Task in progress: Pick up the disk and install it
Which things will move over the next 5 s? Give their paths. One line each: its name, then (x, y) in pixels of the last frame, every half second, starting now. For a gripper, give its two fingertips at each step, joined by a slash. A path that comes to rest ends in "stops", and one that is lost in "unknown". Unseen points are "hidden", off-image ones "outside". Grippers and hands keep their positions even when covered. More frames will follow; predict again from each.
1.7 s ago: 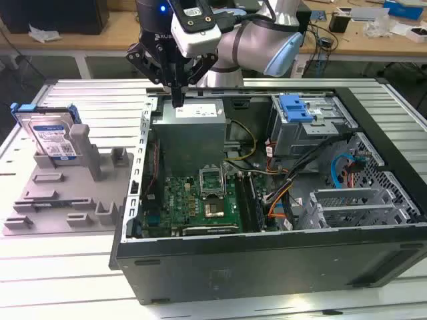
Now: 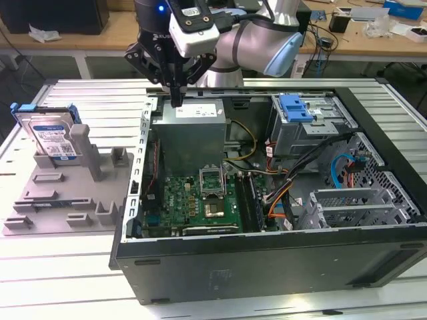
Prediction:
gripper: (179, 108)/(179, 108) (171, 106)/(171, 106) (157, 105)/(157, 105) (146, 104)/(146, 104) (132, 103)/(131, 103) (121, 103)/(120, 103) (110, 102)/(109, 102) (98, 102)/(98, 102) (88, 101)/(88, 101) (78, 99)/(78, 99) (68, 98)/(68, 98)

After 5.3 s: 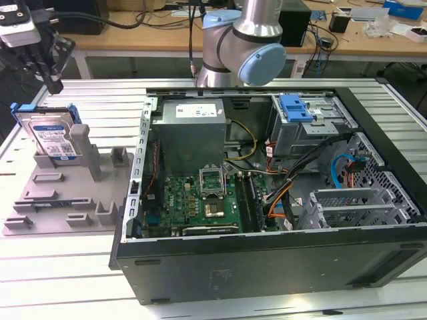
gripper: (61, 96)/(60, 96) (52, 95)/(51, 95) (45, 94)/(45, 94) stops

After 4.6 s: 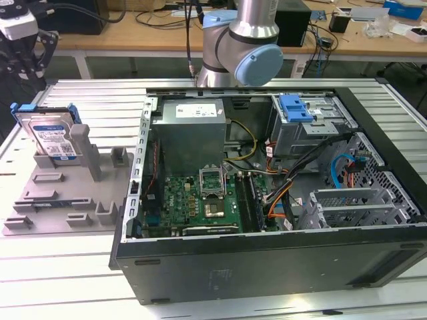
gripper: (44, 94)/(44, 94) (47, 93)/(40, 94) (50, 92)/(35, 95) (51, 90)/(32, 96) (50, 90)/(32, 97) (49, 89)/(32, 98) stops

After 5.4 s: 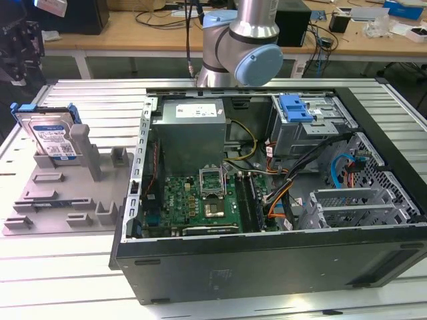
gripper: (43, 90)/(34, 100) (42, 91)/(34, 101) (41, 92)/(33, 102) (38, 93)/(31, 103) (35, 94)/(28, 104) (34, 96)/(28, 106) (35, 98)/(29, 108) (35, 100)/(30, 110) (35, 102)/(30, 112) (35, 105)/(30, 115) (36, 106)/(31, 116)

